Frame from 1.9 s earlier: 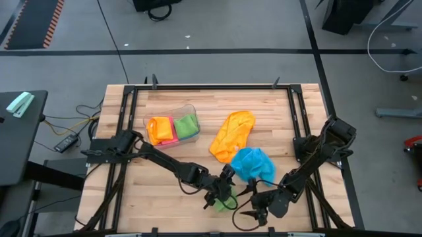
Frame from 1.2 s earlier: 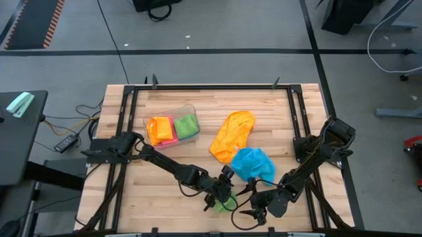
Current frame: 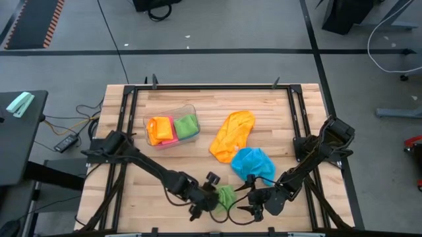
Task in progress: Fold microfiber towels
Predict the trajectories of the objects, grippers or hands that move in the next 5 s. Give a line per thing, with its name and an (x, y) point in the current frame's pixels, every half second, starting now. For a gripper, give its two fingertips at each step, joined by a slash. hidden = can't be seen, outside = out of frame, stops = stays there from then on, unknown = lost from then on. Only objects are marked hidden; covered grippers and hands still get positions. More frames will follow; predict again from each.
green microfiber towel: (223, 198) (226, 198) (229, 193) (224, 188) (218, 184) stops
robot's left gripper: (217, 196)/(215, 201) (227, 195)/(224, 199) (228, 187)/(227, 191) (221, 184)/(221, 184) (207, 177)/(207, 178) (213, 182)/(212, 185) (218, 180)/(217, 184) (212, 181)/(211, 186) (205, 180)/(203, 184) (201, 189)/(200, 191) (201, 189)/(200, 191)
robot's right gripper: (237, 207)/(235, 191) (237, 208)/(234, 192) (234, 207)/(231, 191) (235, 203)/(232, 188) (231, 197)/(229, 181) (224, 190)/(221, 175) (221, 197)/(217, 181) (221, 197)/(218, 182) (218, 203)/(213, 188) (221, 194)/(215, 182) (227, 195)/(220, 184)

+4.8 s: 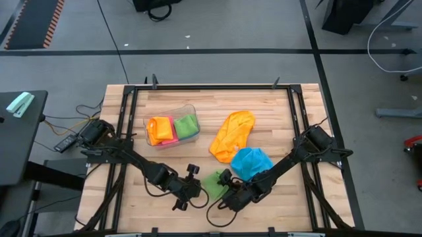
green microfiber towel: (216, 186) (218, 186) (219, 186) (220, 186) (220, 185) (220, 184) (222, 184) (223, 184) (223, 185) (223, 186) (211, 171)
robot's left gripper: (201, 189)/(200, 191) (201, 189)/(200, 191) (202, 194)/(202, 195) (207, 188)/(204, 194) (211, 185)/(208, 195) (213, 182)/(211, 191) (221, 180)/(219, 194) (227, 179)/(223, 192) (228, 180)/(224, 192) (228, 183)/(226, 188) (217, 171)/(216, 175)
robot's right gripper: (225, 194)/(218, 183) (227, 192)/(221, 183) (226, 190)/(225, 190) (226, 190)/(225, 189) (224, 188)/(224, 187) (224, 188)/(224, 187) (224, 185)/(224, 185) (225, 185)/(225, 184) (224, 186)/(224, 185) (224, 191)/(223, 187) (229, 189)/(227, 179)

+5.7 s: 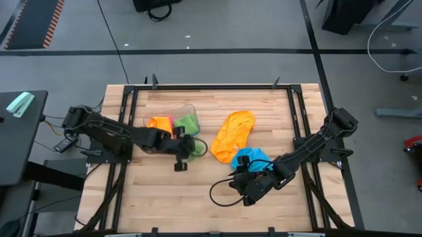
green microfiber towel: (195, 149) (192, 131) (189, 112) (186, 117) (187, 120) (187, 122) (186, 125) (186, 127) stops
robot's left gripper: (192, 147)/(193, 151) (187, 128)/(188, 132) (184, 107)/(184, 111) (180, 109)/(180, 112) (181, 111)/(182, 114) (181, 112)/(182, 115) (181, 114)/(181, 117) (182, 117)/(183, 120) (184, 125)/(185, 126) (181, 133)/(181, 135) (184, 131)/(185, 132)

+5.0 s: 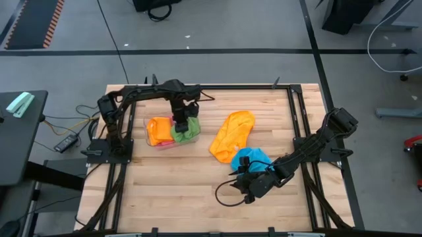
robot's left gripper: (184, 131)/(185, 132) (187, 130)/(187, 134) (186, 127)/(187, 134) (190, 123)/(192, 131) (189, 119)/(192, 129) (188, 114)/(190, 124) (185, 107)/(188, 119) (186, 110)/(186, 123) (190, 118)/(188, 129) (191, 122)/(190, 130) (188, 121)/(188, 128)

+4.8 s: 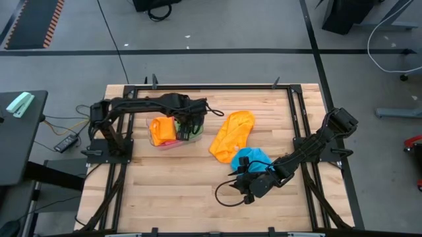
blue microfiber towel: (254, 165) (254, 165) (254, 165) (254, 165) (254, 165) (254, 165) (253, 165) (252, 166) (241, 170) (229, 169) (236, 169)
robot's left gripper: (190, 121)/(189, 129) (186, 125)/(188, 132) (186, 144)/(188, 150) (190, 159)/(189, 164) (193, 165)/(193, 170) (193, 165)/(193, 169) (198, 165)/(198, 169) (203, 172)/(202, 175) (202, 176)/(201, 179) (199, 175)/(198, 182) (204, 165)/(204, 174)
robot's right gripper: (229, 185)/(228, 175) (231, 177)/(230, 168) (234, 159)/(234, 150) (247, 167)/(246, 158) (257, 181)/(254, 171) (260, 175)/(258, 166) (261, 168)/(259, 161) (254, 169)/(254, 169) (242, 167)/(242, 167) (244, 151)/(244, 151) (244, 152)/(244, 151)

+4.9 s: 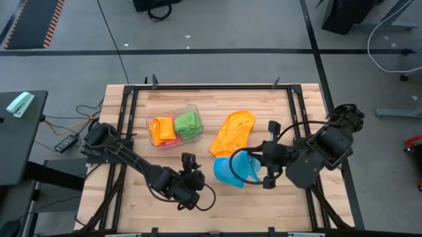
blue microfiber towel: (237, 169) (236, 171) (236, 165) (230, 184) (225, 188) (221, 186) (221, 182) (221, 180) (222, 176) (224, 174) (226, 172)
robot's left gripper: (201, 166)/(201, 176) (220, 169)/(219, 179) (223, 164)/(223, 170) (209, 184)/(209, 185) (195, 197)/(194, 198) (192, 178)/(192, 180) (190, 166)/(190, 168) (191, 155)/(191, 156) (183, 148)/(183, 157) (203, 163)/(202, 171) (209, 160)/(208, 167)
robot's right gripper: (244, 152)/(244, 151) (244, 149)/(244, 149) (243, 146)/(243, 145) (250, 164)/(250, 164) (256, 190)/(256, 189) (249, 170)/(249, 170) (246, 161)/(246, 161) (243, 152)/(243, 150) (244, 150)/(245, 141) (251, 146)/(252, 137) (254, 155)/(254, 142)

